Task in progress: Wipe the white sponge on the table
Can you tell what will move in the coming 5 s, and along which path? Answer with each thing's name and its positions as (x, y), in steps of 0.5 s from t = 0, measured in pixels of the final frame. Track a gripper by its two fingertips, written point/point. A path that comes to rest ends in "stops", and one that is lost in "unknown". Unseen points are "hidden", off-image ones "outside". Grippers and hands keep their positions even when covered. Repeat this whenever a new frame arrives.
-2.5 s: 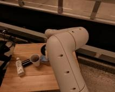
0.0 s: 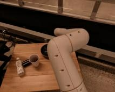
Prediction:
blue-grey wiping cloth: hidden hidden (51, 58) (50, 58) (49, 57) (47, 56) (47, 58) (46, 59) (45, 61) (45, 63) (44, 64)
white paper cup: (34, 60) (34, 60) (34, 60) (34, 60) (34, 60) (34, 60) (34, 61) (33, 61) (33, 61) (32, 61) (32, 62)
robot's right gripper: (59, 59)/(60, 59) (57, 59)/(58, 59) (56, 59)/(57, 59) (53, 59)/(54, 60) (54, 58)/(55, 58) (51, 58)/(52, 58) (48, 58)/(49, 59) (46, 59)/(49, 59) (44, 59)/(49, 60) (44, 61)/(48, 61) (45, 62)/(46, 62)

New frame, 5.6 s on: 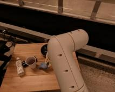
blue-grey wiping cloth: (43, 66) (49, 62) (54, 59) (59, 55) (63, 52) (60, 52) (58, 51) (55, 51) (53, 52) (52, 52) hidden
black bowl: (49, 51) (49, 51) (49, 50) (49, 50) (49, 49) (48, 49) (47, 48) (45, 47) (44, 47) stops
robot's right gripper: (47, 66)/(48, 67) (53, 63)/(54, 63) (57, 58)/(58, 58) (62, 56)/(63, 57) (64, 54)/(65, 55) (61, 53)/(64, 55) (58, 53)/(59, 53) (56, 53)/(56, 54) (54, 53)/(54, 54) (54, 54)/(55, 54) (61, 56)/(61, 57)

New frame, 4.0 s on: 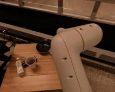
blue-grey wiping cloth: (53, 52) (52, 52) hidden hidden (60, 51) (56, 52) (52, 52) (51, 52) (50, 51) (51, 51) (58, 52)
black bowl: (44, 47) (44, 47) (44, 47) (44, 47) (44, 47) (44, 47) (44, 47) (43, 46) (42, 46) (41, 45) (41, 45)
robot's right gripper: (54, 53)/(54, 54) (54, 54)/(55, 54) (61, 56)/(61, 57) (64, 54)/(65, 54) (62, 53)/(62, 54) (58, 56)/(58, 56) (55, 54)/(55, 55) (55, 53)/(56, 53) (54, 54)/(54, 54) (52, 54)/(53, 54) (61, 56)/(61, 56)

